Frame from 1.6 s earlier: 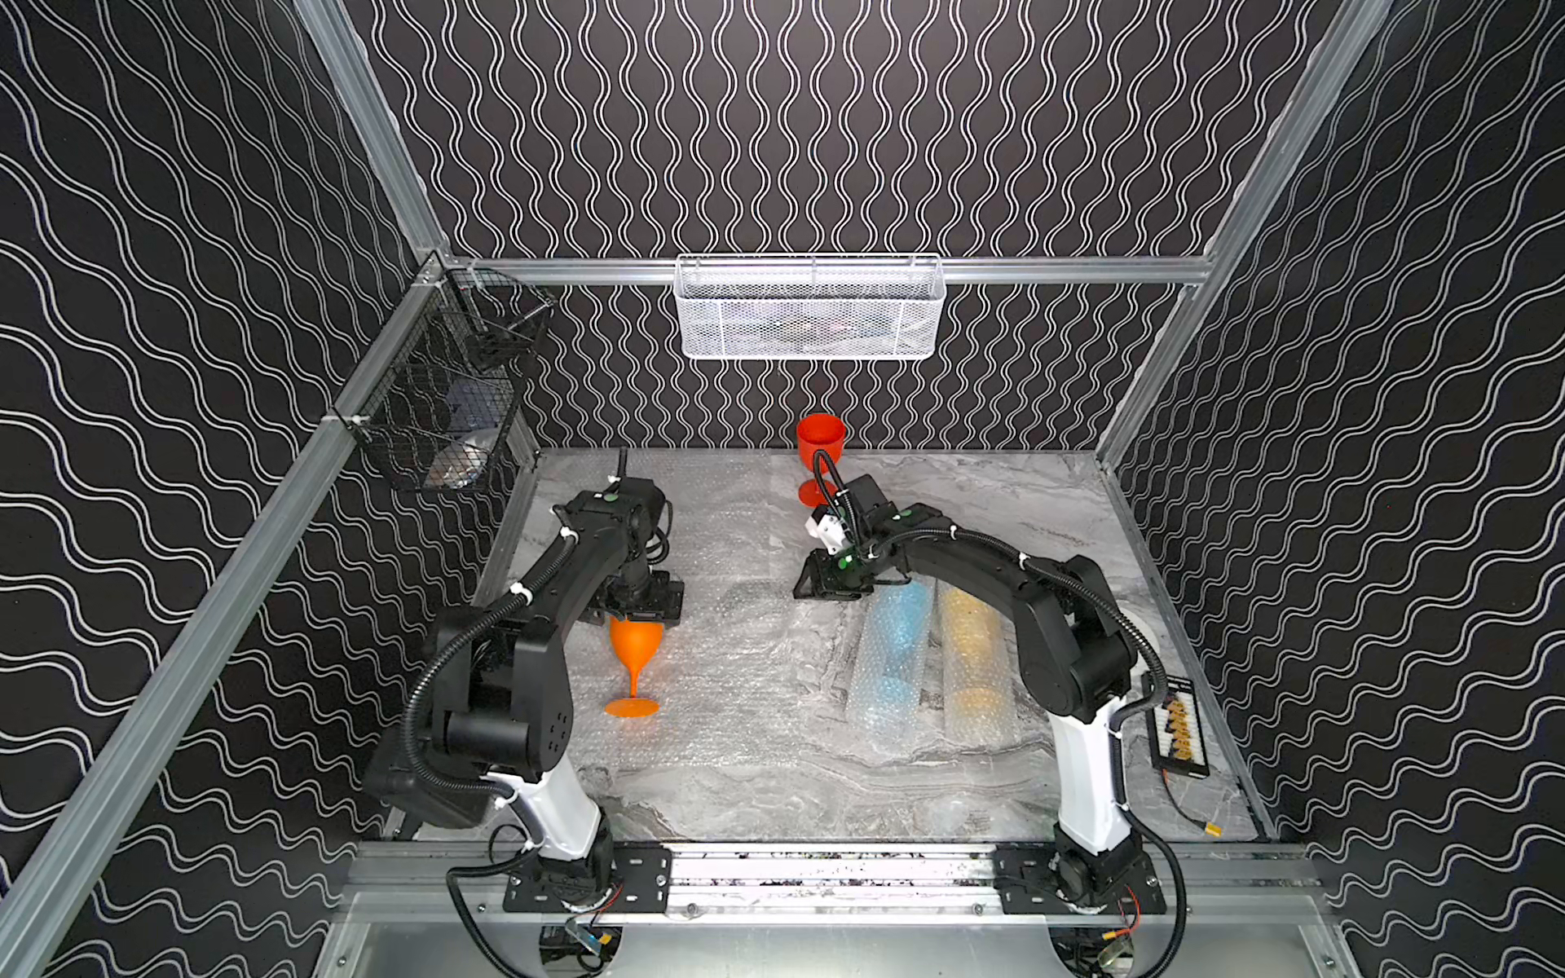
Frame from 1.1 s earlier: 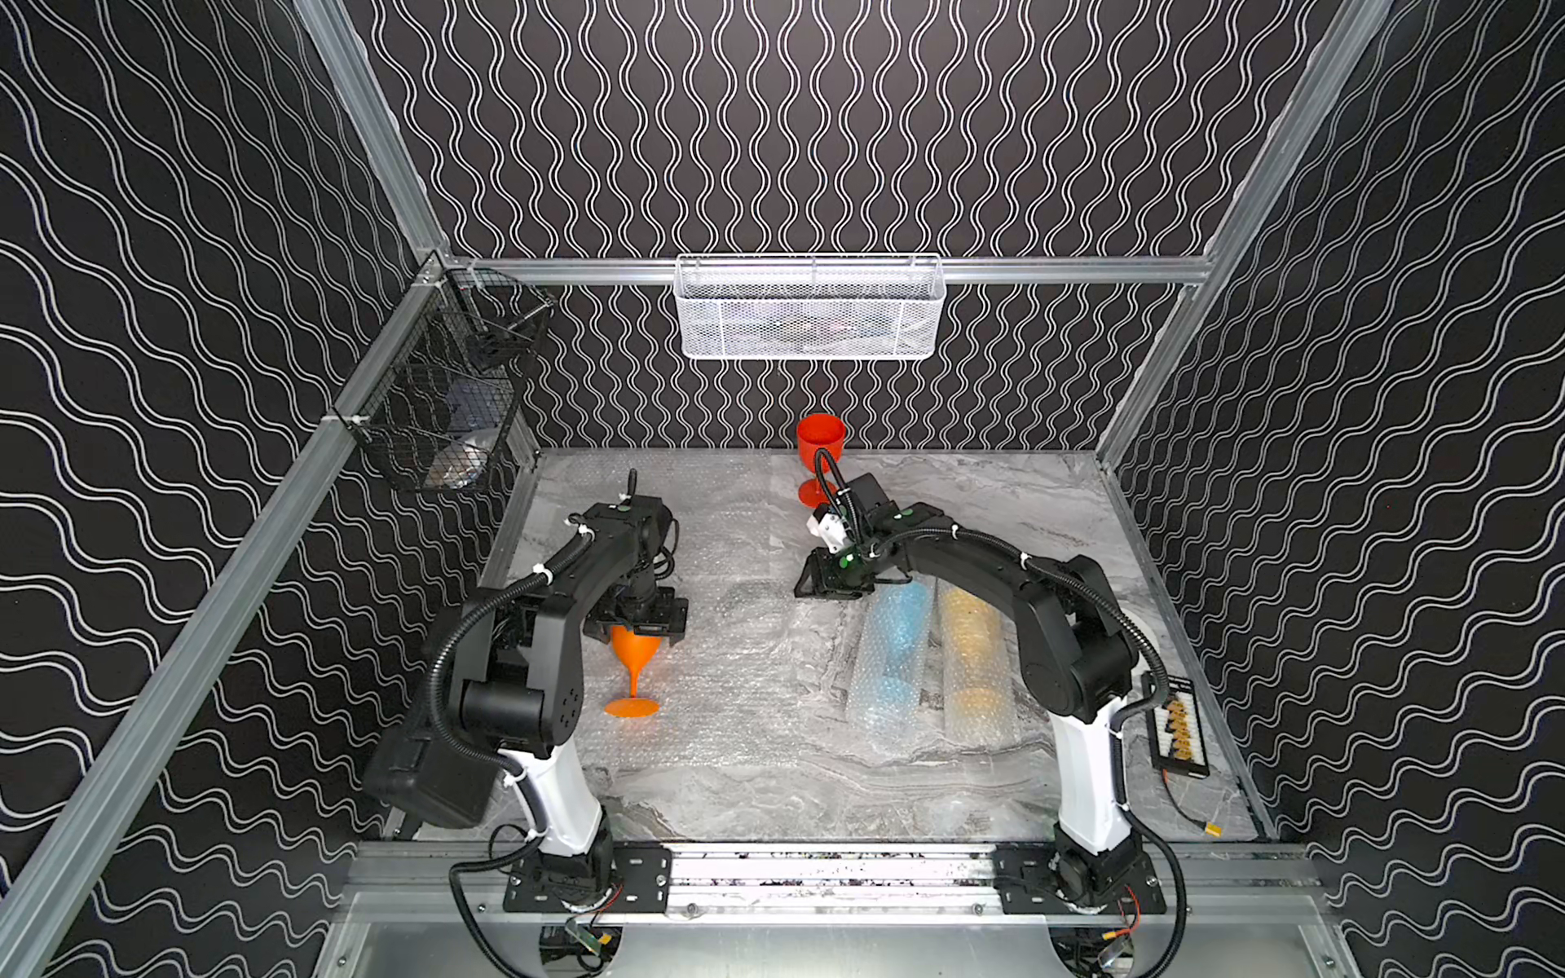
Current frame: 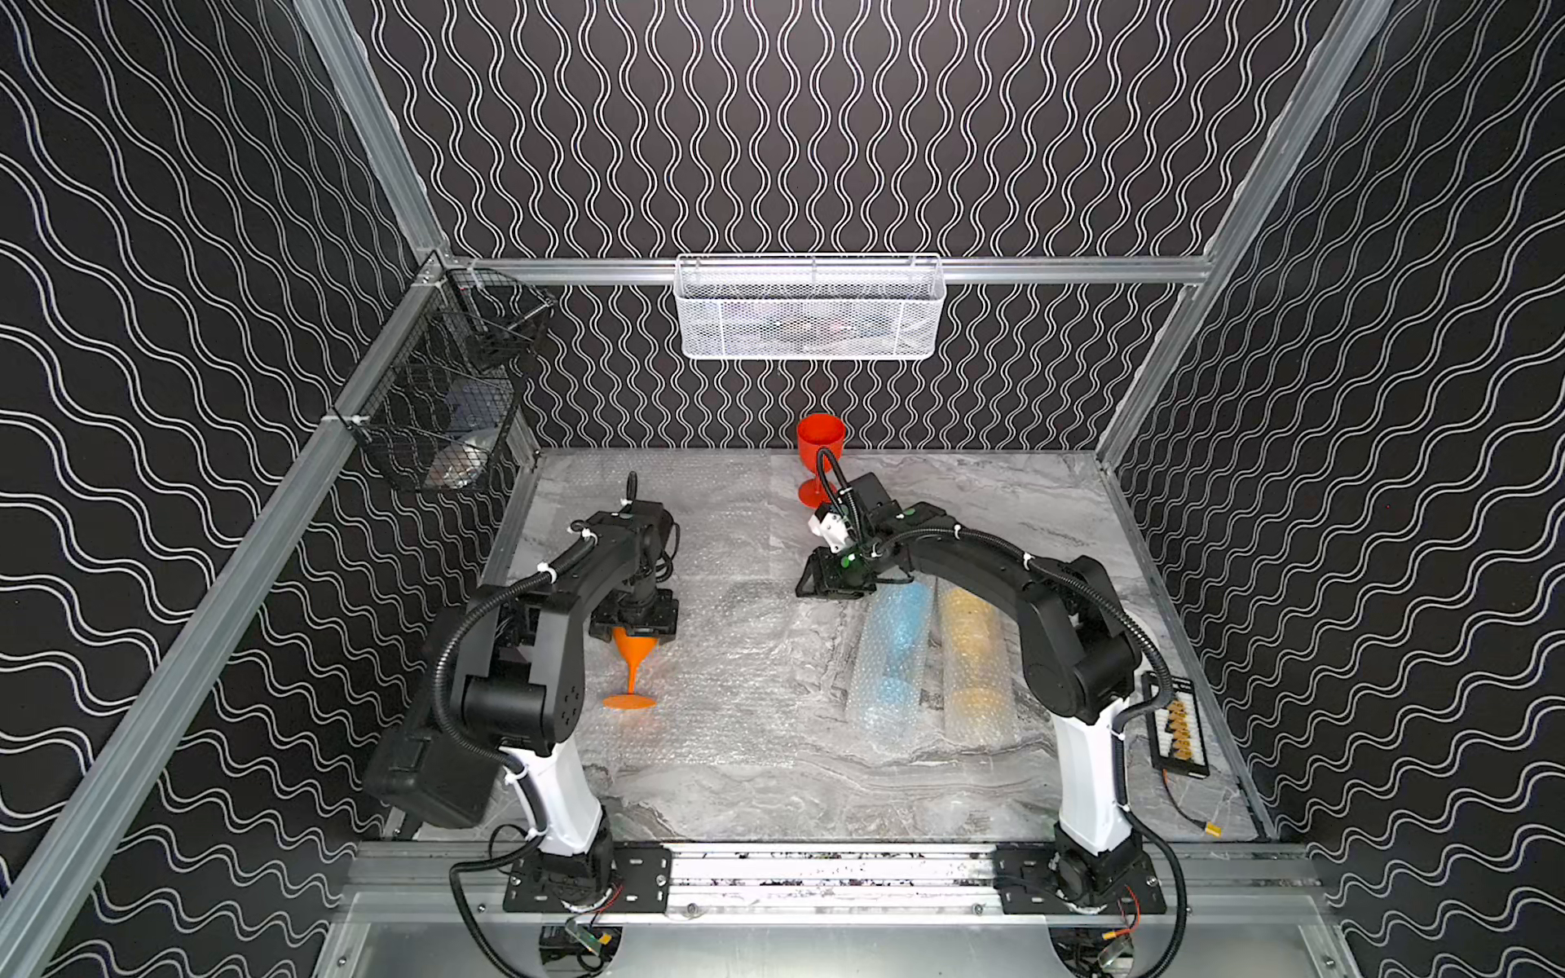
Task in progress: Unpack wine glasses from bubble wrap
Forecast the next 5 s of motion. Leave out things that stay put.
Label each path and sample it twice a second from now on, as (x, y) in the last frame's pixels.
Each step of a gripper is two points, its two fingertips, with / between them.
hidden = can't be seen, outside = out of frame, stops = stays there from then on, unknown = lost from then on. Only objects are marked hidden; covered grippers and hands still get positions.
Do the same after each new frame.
orange wine glass: (633, 645) (646, 622) (706, 592) (797, 566) (827, 564) (837, 558) (840, 546) (836, 528) (824, 496) (797, 509) (802, 504)
robot's left gripper: (613, 640)/(661, 642) (615, 615)/(662, 616) (685, 594)/(729, 593) (779, 553)/(820, 563) (814, 548)/(854, 573) (819, 535)/(859, 564) (823, 529)/(875, 566) (794, 538)/(852, 569) (706, 547)/(766, 554) (698, 571)/(756, 574) (702, 573)/(759, 576)
robot's right gripper: (798, 592)/(815, 594) (797, 592)/(814, 594) (816, 573)/(833, 577) (849, 512)/(865, 518) (857, 496)/(874, 502) (851, 518)/(865, 522) (866, 517)/(867, 517) (869, 495)/(870, 495) (853, 468)/(854, 468) (824, 477)/(825, 477) (825, 475)/(826, 475)

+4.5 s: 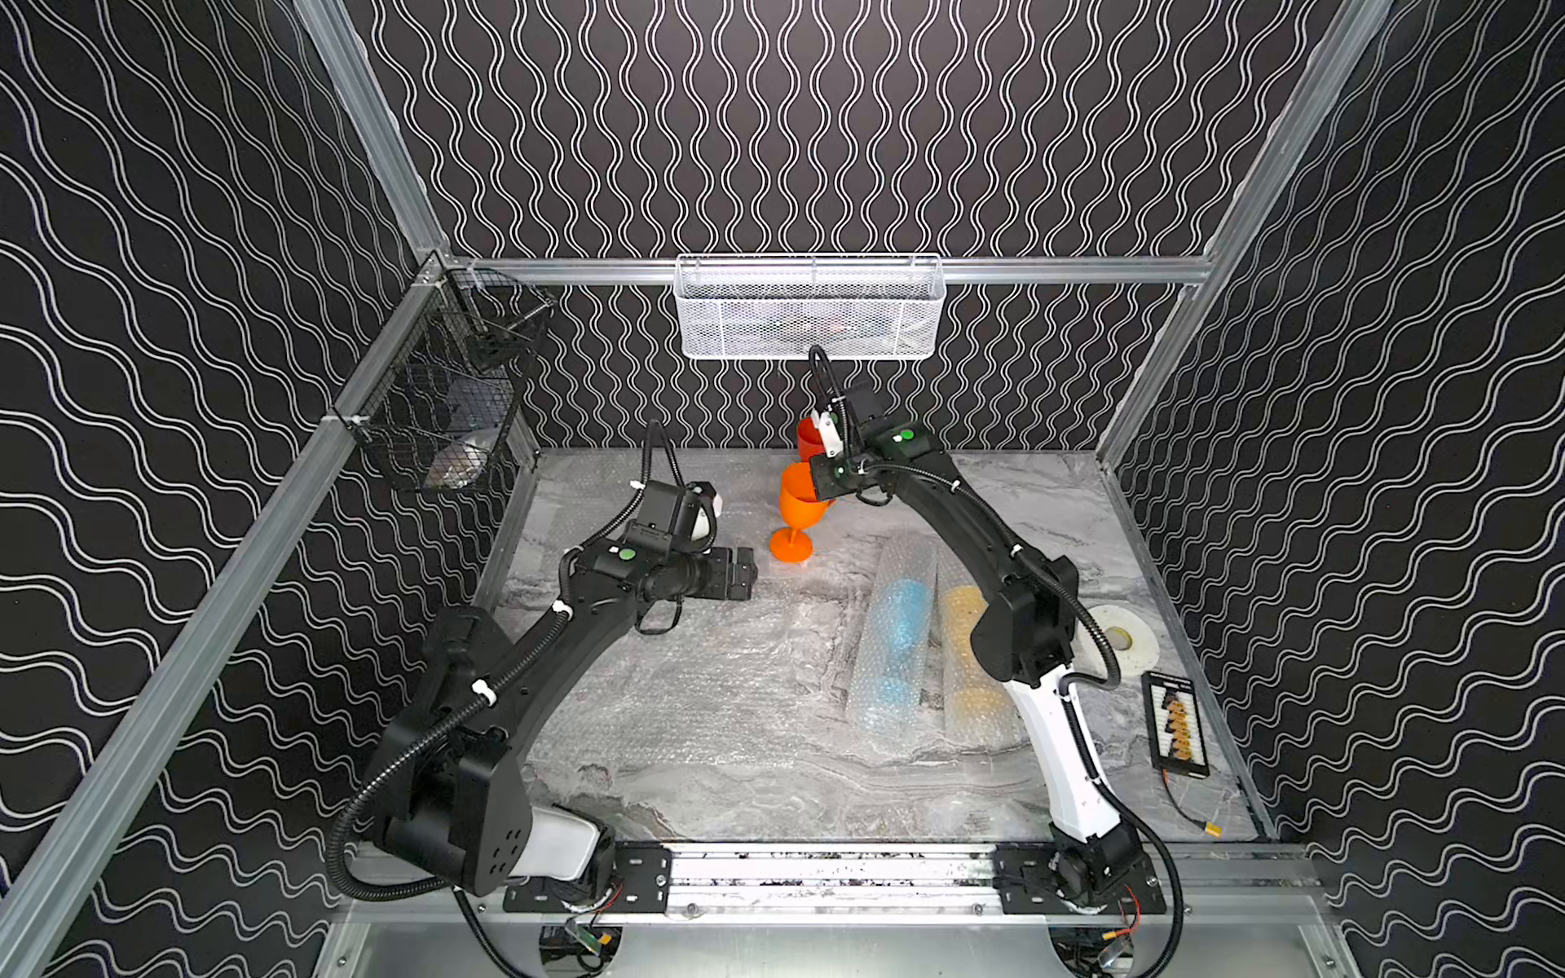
bubble-wrapped yellow wine glass: (976, 650) (976, 650) (976, 650) (976, 650) (976, 650) (976, 650) (976, 650) (976, 650) (985, 688) (993, 711) (993, 711)
robot's left gripper: (698, 571)/(756, 574) (702, 573)/(759, 576) (704, 574)/(761, 577) (704, 574)/(761, 577) (705, 575)/(761, 578) (733, 584)/(786, 588) (802, 612)/(852, 623) (826, 607)/(875, 619) (820, 622)/(870, 634) (833, 608)/(882, 619) (865, 613)/(902, 627)
robot's right gripper: (824, 477)/(825, 477) (825, 475)/(826, 475) (814, 479)/(828, 475) (804, 474)/(825, 469) (822, 463)/(845, 460) (907, 535)/(930, 538) (964, 582)/(990, 590) (965, 600)/(996, 609) (977, 643)/(1007, 652) (994, 626)/(1027, 638) (960, 601)/(990, 612)

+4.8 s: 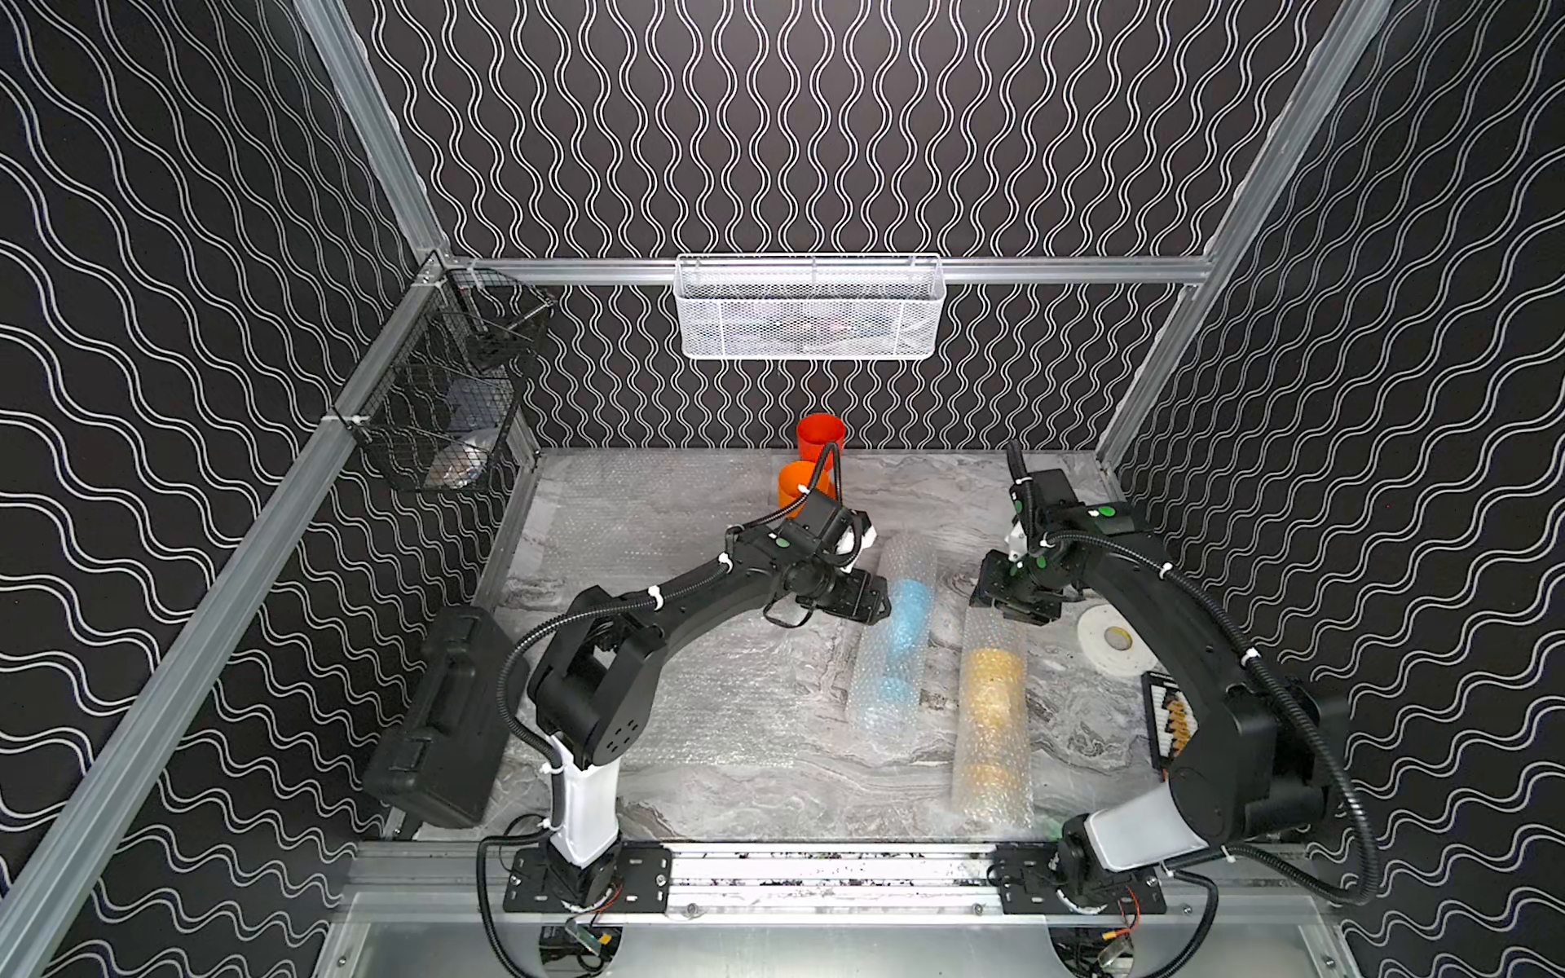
blue wine glass: (897, 645) (897, 649) (893, 652) (890, 648) (887, 648) (881, 652) (878, 654) (875, 655) (871, 655) (866, 655) (882, 652)
robot's left gripper: (848, 603)/(890, 613) (868, 619)/(898, 634) stops
robot's right gripper: (973, 603)/(1004, 614) (948, 603)/(977, 613) (941, 601)/(968, 611) (939, 599)/(967, 609) (920, 600)/(946, 610) (891, 614)/(917, 623) (891, 622)/(917, 630) (883, 623)/(910, 631) (875, 620)/(904, 629) (882, 633)/(906, 641) (897, 628)/(901, 629)

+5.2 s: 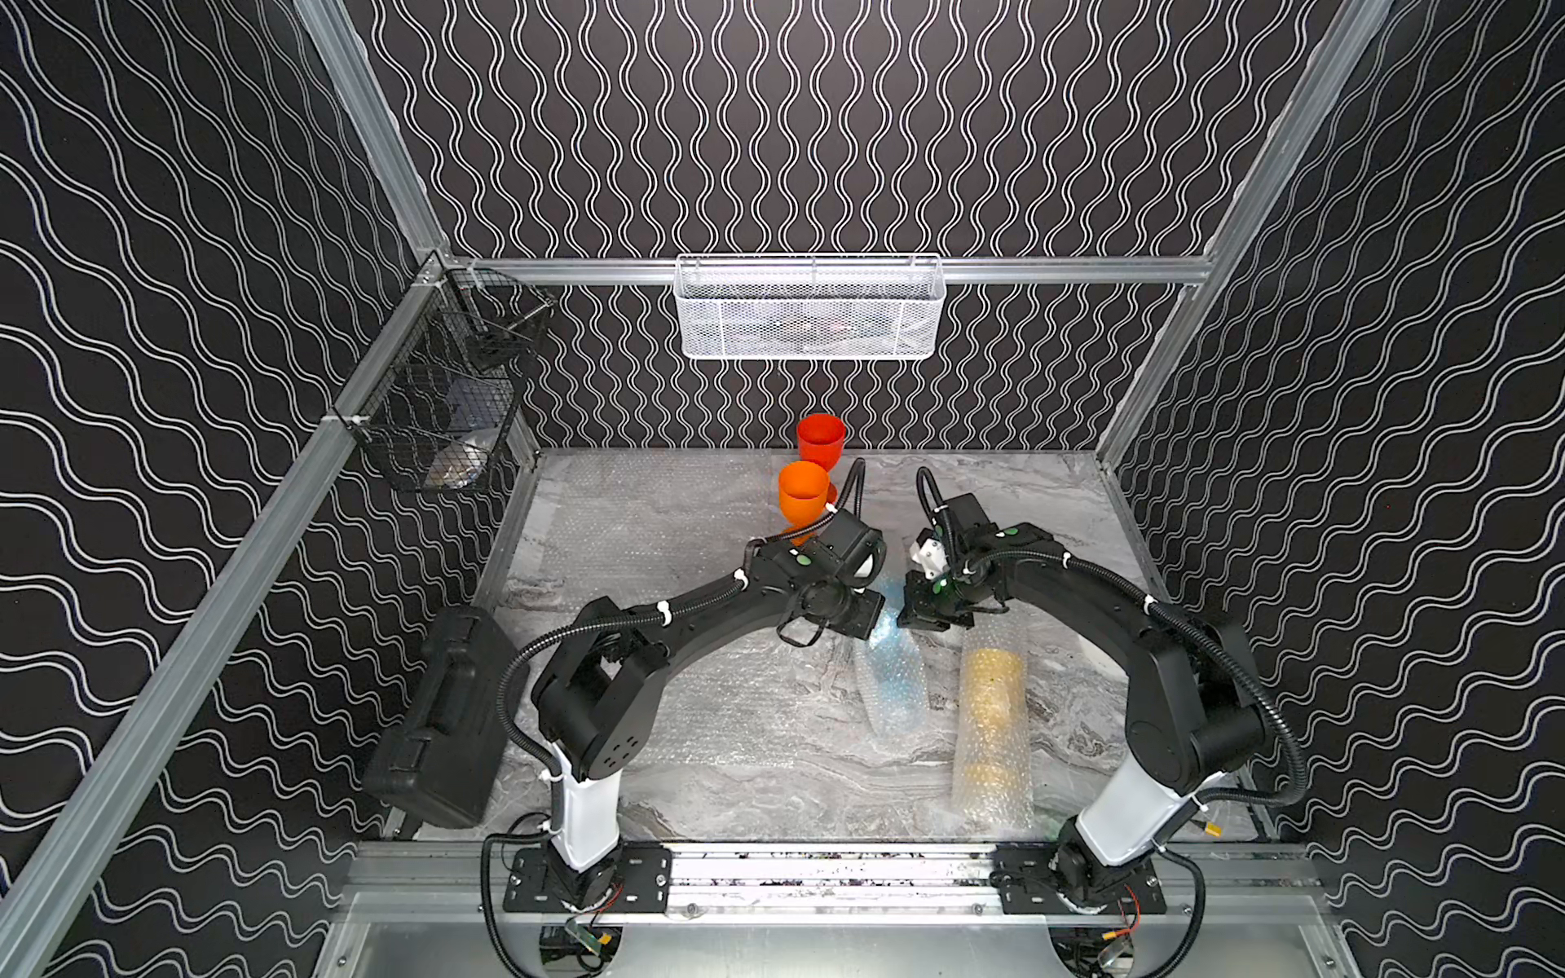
blue wine glass: (890, 650) (890, 654) (887, 653) (883, 650) (880, 653) (882, 650) (883, 648) (887, 642) (899, 621) (920, 578) (941, 534)
clear bubble wrap sheet: (888, 653) (888, 655) (884, 653) (878, 648) (875, 650) (877, 649) (878, 648) (884, 642) (897, 621) (921, 579) (944, 536)
robot's left gripper: (864, 621)/(865, 621) (869, 612)/(878, 615) (862, 605)/(888, 615) (865, 607)/(886, 615) (873, 611)/(874, 612) (865, 612)/(866, 612) (858, 609)/(859, 609) (859, 609)/(860, 610) (891, 568)/(892, 568) (925, 525)/(926, 525) (930, 502)/(931, 502)
robot's right gripper: (902, 623)/(904, 624) (902, 622)/(904, 623) (902, 623)/(904, 624) (899, 622)/(901, 622) (898, 627)/(900, 627) (897, 628)/(899, 628) (906, 633)/(908, 633) (908, 632)/(910, 632) (928, 591)/(930, 591) (968, 516)/(970, 517) (971, 493)/(972, 494)

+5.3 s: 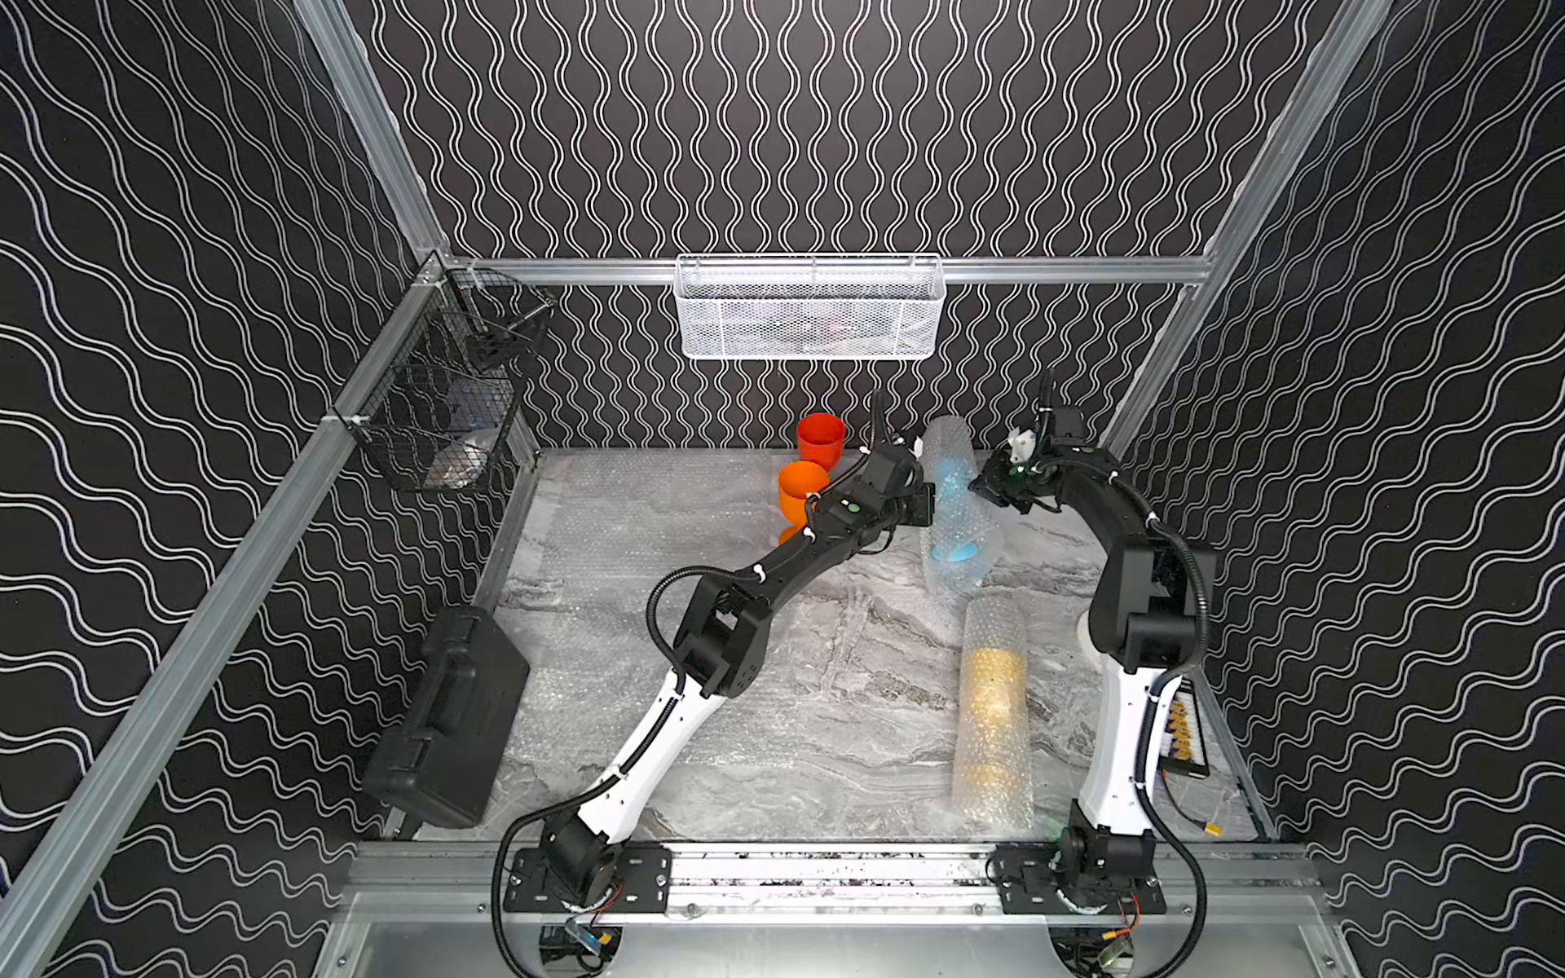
robot's right gripper: (972, 486)/(974, 487) (985, 479)/(989, 483) (986, 459)/(998, 468) (947, 480)/(970, 491) (932, 498)/(958, 504) (937, 505)/(959, 509) (928, 506)/(954, 510) (941, 520)/(950, 521) (973, 500)/(977, 501) (1024, 507)/(1027, 508) (1054, 510)/(1058, 514)

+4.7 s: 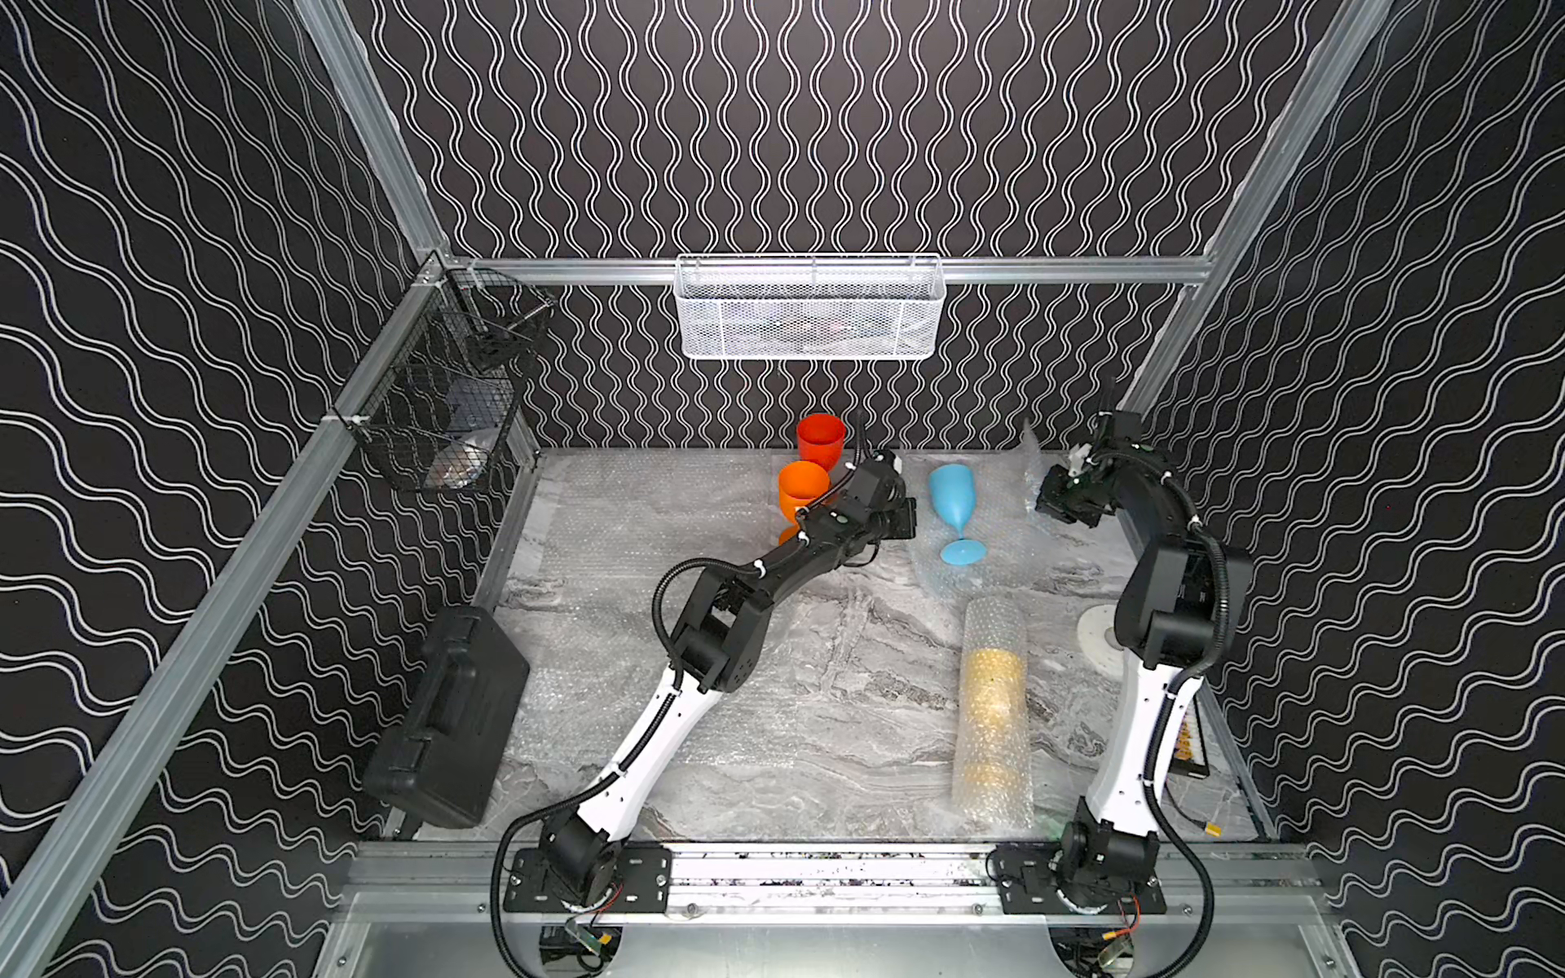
robot's left gripper: (911, 513)/(912, 513) (914, 505)/(915, 505) (905, 513)/(911, 513) (891, 539)/(910, 539) (890, 484)/(915, 484) (915, 494)/(939, 496) (922, 510)/(945, 512) (886, 497)/(910, 498) (859, 505)/(884, 507) stops
robot's right gripper: (1038, 507)/(1042, 510) (1060, 513)/(1066, 518) (1076, 502)/(1087, 510) (1053, 496)/(1064, 505) (1018, 523)/(1029, 532) (1036, 522)/(1046, 531) (1047, 505)/(1057, 515) (956, 483)/(968, 490) (918, 508)/(930, 514) (912, 504)/(925, 508) (913, 496)/(929, 502)

